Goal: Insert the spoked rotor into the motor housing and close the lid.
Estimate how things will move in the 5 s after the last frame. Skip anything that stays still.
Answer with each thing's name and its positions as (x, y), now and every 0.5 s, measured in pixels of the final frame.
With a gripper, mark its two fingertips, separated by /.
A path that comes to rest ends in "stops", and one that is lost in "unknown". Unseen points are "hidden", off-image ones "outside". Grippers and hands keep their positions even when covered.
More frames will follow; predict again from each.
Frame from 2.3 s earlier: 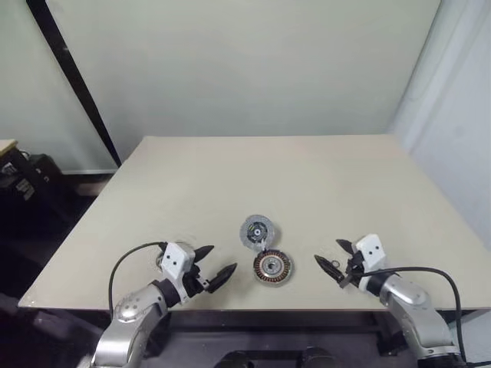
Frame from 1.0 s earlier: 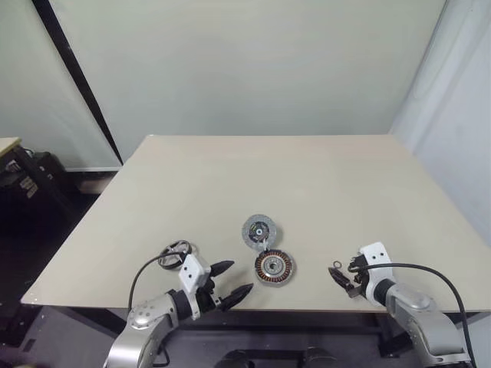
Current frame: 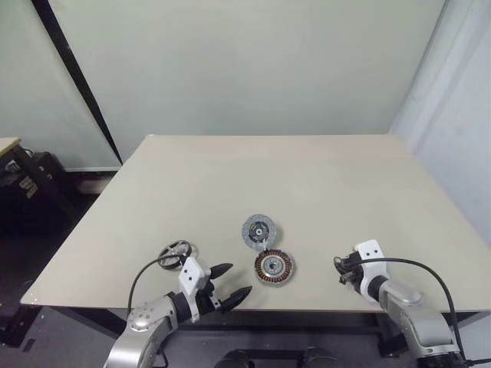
small metal ring: (337, 261) (295, 251) (275, 261) (273, 264) stops
right gripper: (335, 263)/(338, 260) (294, 256)/(299, 250) (273, 264)/(278, 259) (270, 266)/(276, 261) (270, 265)/(276, 261) (270, 265)/(276, 261) (268, 268)/(279, 257) (270, 267)/(278, 258) (272, 266)/(276, 262) stops

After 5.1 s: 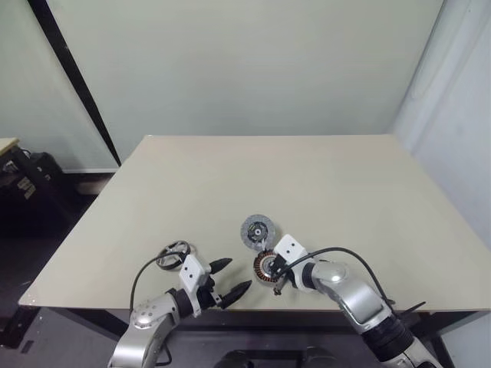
spoked rotor: (175, 255) (175, 255) (175, 255) (175, 255) (179, 250) (184, 246) (202, 242) (235, 250) (269, 258) (272, 262) (271, 262)
left gripper: (232, 259)/(252, 281) (229, 256)/(249, 274) (209, 259)/(232, 268) (189, 260)/(191, 265) (183, 255)/(185, 261) (178, 250)/(179, 256) (190, 246)/(191, 252) (225, 252)/(224, 257) (260, 258)/(257, 263) (261, 260)/(258, 266) (263, 252)/(260, 258)
right gripper: (271, 268)/(274, 264) (269, 265)/(274, 262) (263, 265)/(281, 242) (271, 271)/(285, 243) (275, 272)/(290, 244) (280, 272)/(295, 245) (286, 272)/(303, 248) (293, 279)/(310, 255) (299, 285)/(317, 262) stops

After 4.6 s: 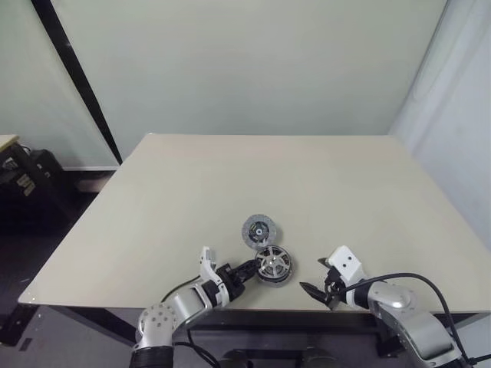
spoked rotor: (273, 263) (271, 262) (254, 254) (245, 252) (240, 251) (229, 256) (229, 252) (229, 253) (226, 255) stops
motor housing with copper coils: (274, 268) (272, 265) (252, 254) (244, 254) (240, 254) (229, 259) (230, 254) (230, 255) (226, 257) stops
round grey motor lid: (259, 232) (259, 233) (268, 225) (251, 223) (229, 219) (211, 225) (225, 220) stops
left gripper: (261, 261)/(259, 266) (264, 250)/(261, 256) (258, 240)/(254, 247) (242, 236)/(241, 246) (225, 232)/(227, 245) (209, 241)/(214, 257) (214, 229)/(213, 247) (214, 231)/(218, 238) (197, 237)/(213, 229) (178, 242)/(195, 234) (189, 244)/(198, 241)
right gripper: (300, 283)/(318, 260) (300, 284)/(318, 261) (300, 264)/(320, 246) (298, 263)/(317, 245) (294, 268)/(311, 248) (294, 271)/(311, 251) (282, 277)/(299, 255) (259, 280)/(275, 256) (257, 283)/(271, 260) (263, 276)/(273, 262) (274, 269)/(275, 266)

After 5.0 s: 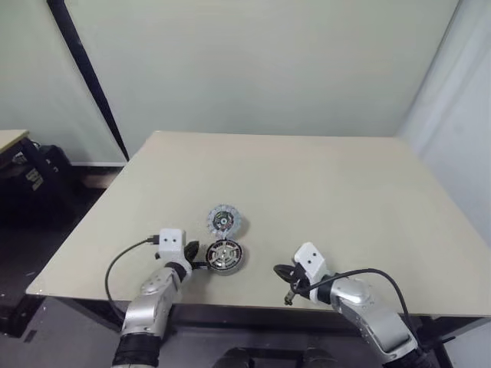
spoked rotor: (224, 255) (233, 255) (268, 254) (279, 255) (287, 256) (288, 256) (287, 256) (287, 256) (284, 257) (281, 258) (278, 259)
motor housing with copper coils: (225, 256) (234, 256) (269, 255) (279, 256) (287, 257) (288, 258) (287, 258) (287, 258) (284, 258) (281, 260) (278, 261)
round grey motor lid: (223, 221) (226, 222) (250, 224) (259, 226) (262, 229) (263, 229) (262, 229) (275, 227) (290, 227) (285, 226) (282, 225)
left gripper: (189, 244)/(198, 241) (212, 249)/(218, 251) (246, 248)/(252, 251) (246, 248)/(258, 256) (239, 248)/(260, 262) (230, 251)/(250, 269) (226, 254)/(245, 273) (224, 255)/(243, 274) (225, 253)/(245, 272) stops
right gripper: (274, 269)/(275, 266) (283, 265)/(285, 261) (287, 267)/(289, 264) (292, 269)/(299, 256) (299, 272)/(311, 246) (299, 283)/(315, 245) (295, 288)/(313, 248) (286, 271)/(306, 246) (275, 271)/(291, 246) (279, 286)/(293, 249) (282, 300)/(295, 253)

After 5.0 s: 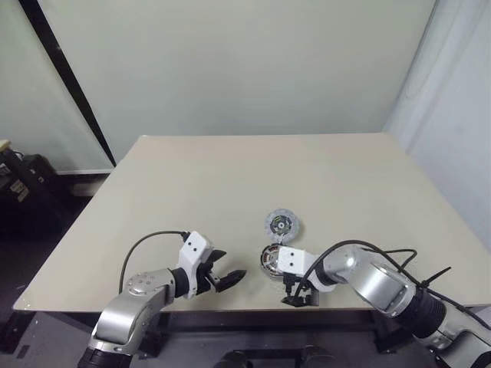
spoked rotor: (278, 259) (280, 260) (275, 264) (262, 268) (255, 268) (256, 270) (256, 274) (256, 274) (255, 274) hidden hidden
motor housing with copper coils: (278, 261) (281, 261) (276, 265) (262, 270) (256, 269) (257, 271) (257, 275) stops
round grey motor lid: (282, 225) (290, 228) (299, 238) (293, 248) (289, 248) (289, 248) hidden hidden (273, 251) (263, 265) (257, 274)
left gripper: (226, 252)/(246, 271) (225, 256)/(245, 274) (223, 256)/(243, 274) (216, 254)/(236, 271) (200, 251)/(221, 267) (201, 252)/(222, 268) (204, 253)/(224, 270) (208, 257)/(227, 275) (210, 259)/(229, 278) (210, 262)/(229, 281) (212, 265)/(230, 286)
right gripper: (282, 300)/(295, 253) (281, 289)/(293, 252) (269, 278)/(281, 254) (249, 278)/(264, 256) (241, 274)/(256, 255) (242, 269)/(257, 242) (259, 246)/(274, 231) (282, 241)/(296, 230) (278, 239)/(295, 226) (261, 258)/(277, 239) (256, 272)/(267, 246)

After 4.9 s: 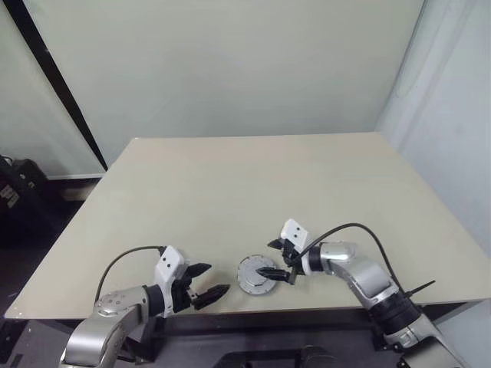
left gripper: (212, 265)/(230, 285) (213, 266)/(231, 287) (215, 267)/(233, 288) (215, 267)/(233, 289) (214, 267)/(232, 288) (211, 265)/(229, 285) (216, 263)/(230, 279) (226, 262)/(232, 271) (234, 261)/(235, 265) (241, 265)/(242, 268) (239, 265)/(239, 268)
right gripper: (256, 271)/(268, 245) (253, 275)/(263, 250) (250, 280)/(259, 255) (249, 282)/(257, 257) (248, 283)/(258, 258) (247, 282)/(257, 257) stops

